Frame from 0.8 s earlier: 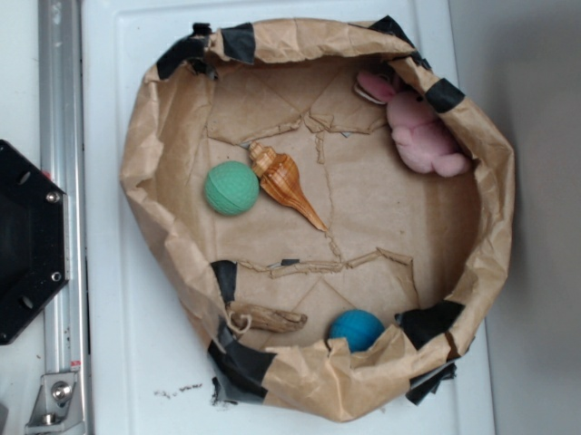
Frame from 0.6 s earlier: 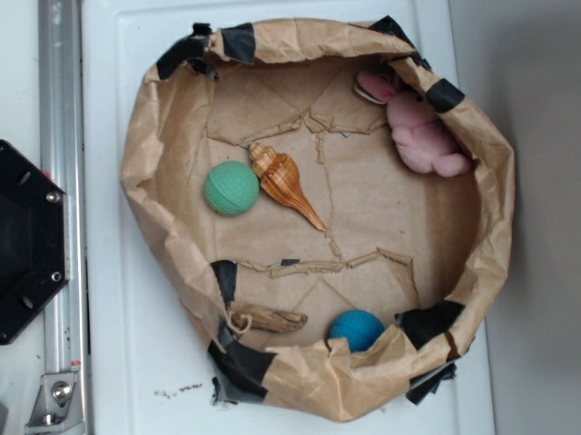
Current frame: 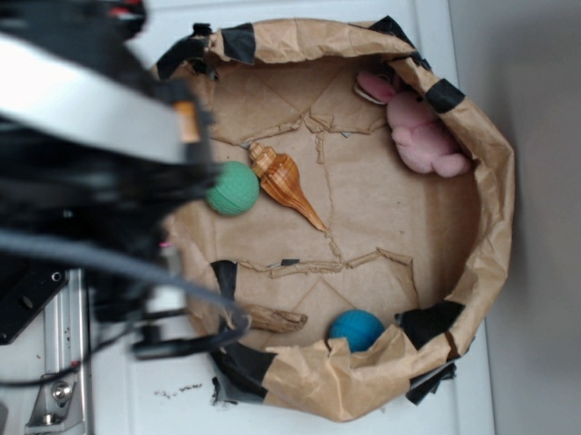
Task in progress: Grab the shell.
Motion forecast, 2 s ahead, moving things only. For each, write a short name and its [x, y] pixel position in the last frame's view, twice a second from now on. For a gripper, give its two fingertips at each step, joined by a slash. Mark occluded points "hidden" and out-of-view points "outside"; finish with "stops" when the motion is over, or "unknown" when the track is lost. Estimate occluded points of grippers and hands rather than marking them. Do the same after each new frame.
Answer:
green ball: [231, 188] [231, 188] [222, 202] hidden hidden
blue ball: [356, 335] [356, 335] [355, 334] [346, 324] [338, 315]
black robot gripper: [156, 140]/[138, 234] [239, 131]/[222, 215] [289, 137]/[272, 206] [296, 152]/[284, 202] [304, 154]/[295, 195]

